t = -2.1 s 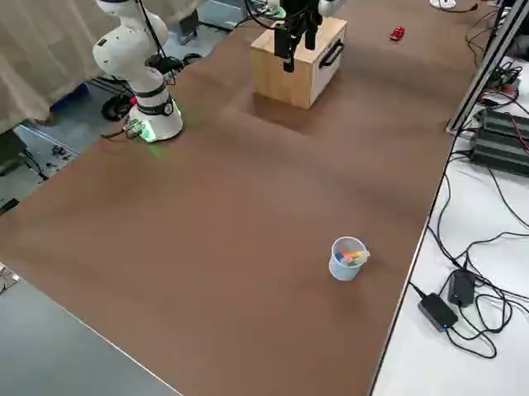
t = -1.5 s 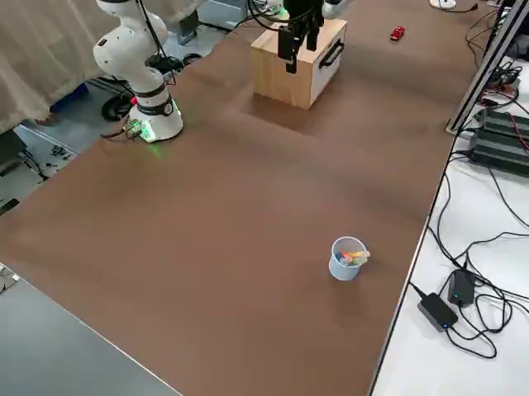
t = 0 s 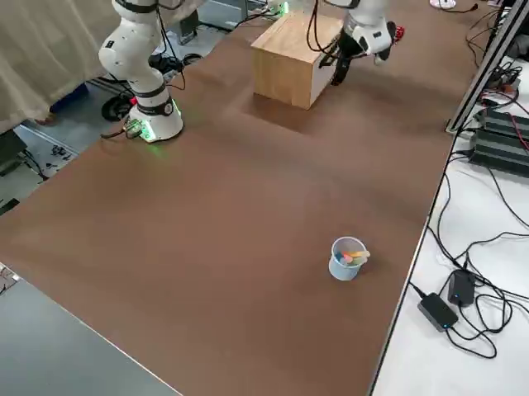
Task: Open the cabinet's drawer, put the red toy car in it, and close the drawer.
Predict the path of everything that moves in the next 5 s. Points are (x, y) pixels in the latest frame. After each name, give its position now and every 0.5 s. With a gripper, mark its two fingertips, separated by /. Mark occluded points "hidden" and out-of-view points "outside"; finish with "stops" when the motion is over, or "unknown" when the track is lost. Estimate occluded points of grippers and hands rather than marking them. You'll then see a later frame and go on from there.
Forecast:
robot's left gripper: outside outside (351, 8)/(352, 8) (346, 15)/(346, 15) (346, 17)/(346, 17) stops
robot's right gripper: (334, 83)/(341, 60) (345, 80)/(347, 54) (340, 73)/(340, 47) (333, 72)/(335, 47) (331, 73)/(334, 49) (328, 74)/(333, 51) (326, 74)/(330, 52) (325, 69)/(329, 54) (326, 64)/(329, 54) (327, 63)/(329, 54) (331, 64)/(333, 56)

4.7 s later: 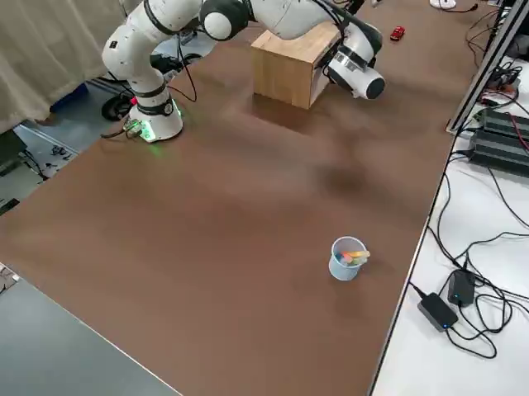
wooden drawer with black handle: (312, 49) (318, 52) (323, 54) (328, 56) (333, 58) (339, 60) stops
robot's left gripper: (346, 20)/(346, 19) (346, 20)/(346, 19) (346, 20)/(346, 19) (346, 20)/(346, 19) (346, 20)/(346, 19) (346, 20)/(346, 19) (346, 20)/(346, 19) (347, 19)/(347, 19) (359, 15)/(360, 14) outside outside
robot's right gripper: (328, 63)/(330, 54) (333, 65)/(335, 57) (341, 66)/(343, 58) (350, 66)/(353, 59) (358, 68)/(360, 60) (361, 70)/(364, 62) (365, 70)/(367, 62) (363, 75)/(368, 58) (365, 76)/(371, 53) (363, 91)/(366, 66) (351, 104)/(352, 77)

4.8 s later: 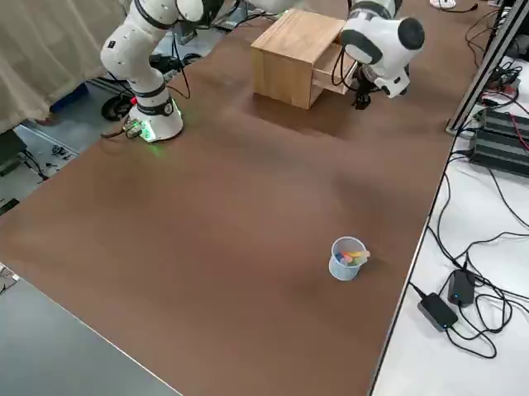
red toy car: hidden hidden (398, 34) (398, 34) (399, 32) (399, 29) (399, 21) (386, 20) (364, 26) (349, 34) (345, 44)
robot's left gripper: outside outside (411, 11)/(396, 4) (410, 26)/(395, 19) (404, 30)/(395, 25) (409, 25)/(402, 22) (410, 15)/(401, 13) (397, 10)/(387, 7) (367, 17)/(357, 14) (357, 33)/(348, 29) (352, 44)/(343, 40)
robot's right gripper: (355, 104)/(356, 78) (342, 102)/(344, 75) (329, 96)/(335, 74) (317, 81)/(327, 59) (298, 67)/(311, 45) (291, 58)/(306, 37) (286, 59)/(302, 38) (288, 59)/(304, 38) (291, 58)/(306, 37) (303, 68)/(314, 47) (325, 78)/(332, 56)

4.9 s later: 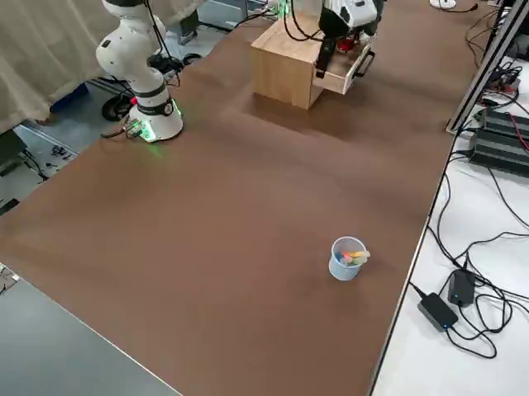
wooden drawer with black handle: (341, 61) (341, 61) (341, 61) (341, 61) (341, 61) (339, 61) (337, 60) (333, 59) (326, 56) (321, 53) (316, 51)
red toy car: (345, 44) (345, 48) (344, 51) (344, 55) (344, 55) (343, 55) (342, 55) (339, 53) (333, 51) hidden hidden
robot's left gripper: (353, 42)/(344, 38) (350, 51)/(341, 46) (355, 48)/(341, 41) (377, 12)/(358, 4) outside outside outside outside outside outside outside
robot's right gripper: (320, 76)/(328, 54) (340, 80)/(350, 60) (351, 79)/(364, 57) (354, 84)/(367, 63) (355, 76)/(360, 68) (355, 73)/(356, 70) (354, 73)/(356, 70) (350, 73)/(351, 70) (337, 67)/(339, 65) (328, 63)/(330, 61) (322, 62)/(324, 59)

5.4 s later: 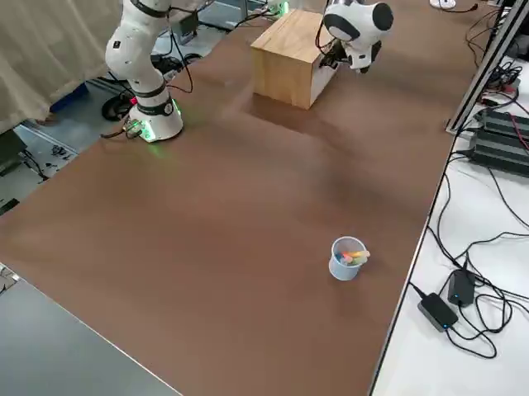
robot's right gripper: (329, 63)/(334, 55) (345, 89)/(359, 67) (329, 98)/(346, 77) (319, 77)/(335, 55) (297, 54)/(315, 32) (287, 53)/(306, 31) (288, 52)/(306, 30) (288, 52)/(307, 30) (289, 52)/(307, 30) (289, 52)/(307, 31) (286, 55)/(304, 35)

